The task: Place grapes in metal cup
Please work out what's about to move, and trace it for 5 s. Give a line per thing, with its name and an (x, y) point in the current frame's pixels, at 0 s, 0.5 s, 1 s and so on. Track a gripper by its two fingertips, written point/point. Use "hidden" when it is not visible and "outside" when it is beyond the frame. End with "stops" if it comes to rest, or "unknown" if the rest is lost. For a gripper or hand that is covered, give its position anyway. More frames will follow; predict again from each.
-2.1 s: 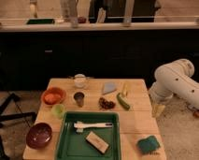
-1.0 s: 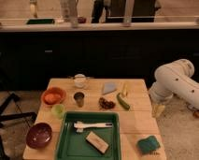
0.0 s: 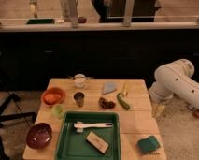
robot's right gripper: (154, 117)/(148, 94) (154, 117)/(148, 94) (153, 117)/(148, 95) (144, 115)/(144, 94) (143, 115)/(144, 94) (136, 111)/(141, 92) (128, 107)/(135, 89) (115, 104)/(124, 87) (109, 103)/(118, 86) (109, 103)/(118, 86) (106, 107)/(112, 91)

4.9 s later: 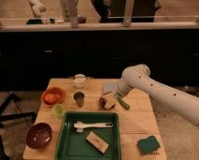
robot's right gripper: (106, 107)/(112, 90) (105, 108)/(109, 91) (105, 108)/(107, 90) (105, 110)/(105, 91) (107, 107)/(106, 89) (108, 108)/(108, 90) (109, 108)/(108, 90) (110, 110)/(109, 92) (110, 111)/(107, 94) (108, 109)/(106, 98) (107, 104)/(106, 102)

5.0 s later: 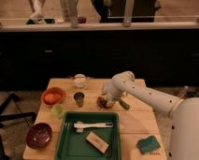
bunch of dark red grapes: (105, 103) (105, 103) (104, 103) (100, 102) hidden hidden hidden hidden hidden (85, 87) (81, 88)
robot's right gripper: (107, 104)/(106, 102) (107, 103)/(106, 102) (106, 103)/(106, 102) (102, 98)/(101, 97) (99, 95)/(99, 94) (99, 94)/(98, 93) (99, 92)/(98, 91) (98, 87)/(97, 86) (92, 84)/(91, 83) (87, 82)/(86, 82) (82, 83)/(81, 83)

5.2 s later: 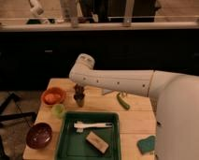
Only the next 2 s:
bunch of dark red grapes: (79, 89) (79, 91) (79, 92) (80, 93) (80, 95)
robot's right gripper: (81, 84)/(80, 83) (80, 86)/(79, 85) (83, 88)/(77, 83) (86, 91)/(73, 80) (86, 91)/(73, 80)

